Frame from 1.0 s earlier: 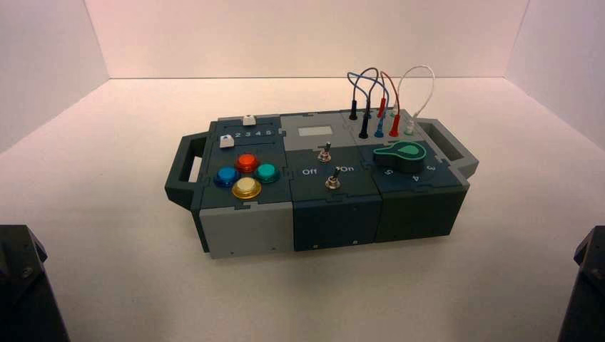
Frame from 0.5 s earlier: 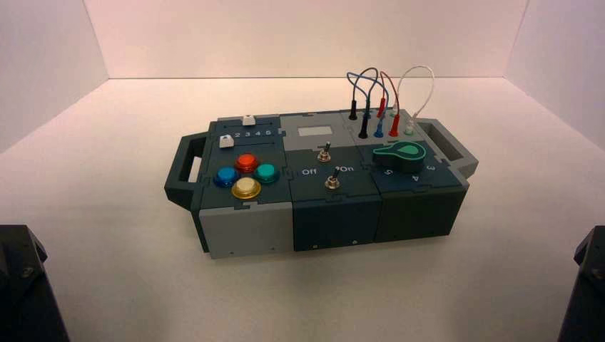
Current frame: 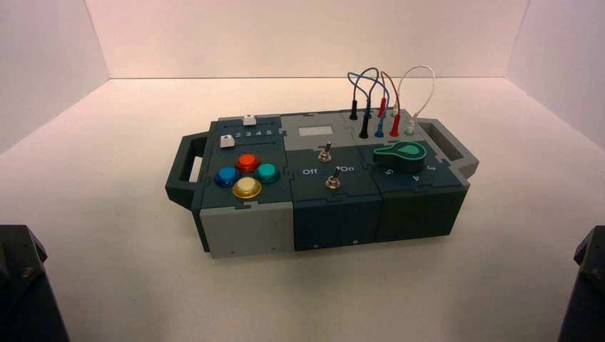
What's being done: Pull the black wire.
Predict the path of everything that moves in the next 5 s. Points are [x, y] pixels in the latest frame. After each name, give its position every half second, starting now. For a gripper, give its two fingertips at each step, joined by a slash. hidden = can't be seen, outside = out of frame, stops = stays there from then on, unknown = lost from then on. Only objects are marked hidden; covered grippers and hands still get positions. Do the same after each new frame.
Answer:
robot's left gripper: outside outside outside [226, 23]/[226, 23] [243, 43]/[243, 43] [242, 28]/[242, 28] [238, 36]/[238, 36] [240, 41]/[240, 41] [245, 47]/[245, 47] [257, 60]/[257, 60] [264, 64]/[264, 64]
robot's right gripper: outside outside outside [453, 29]/[453, 29] [377, 83]/[413, 81] [354, 123]/[401, 117] [349, 123]/[397, 118] [345, 116]/[394, 112] [336, 118]/[384, 114] [336, 127]/[383, 123] [349, 126]/[368, 124]

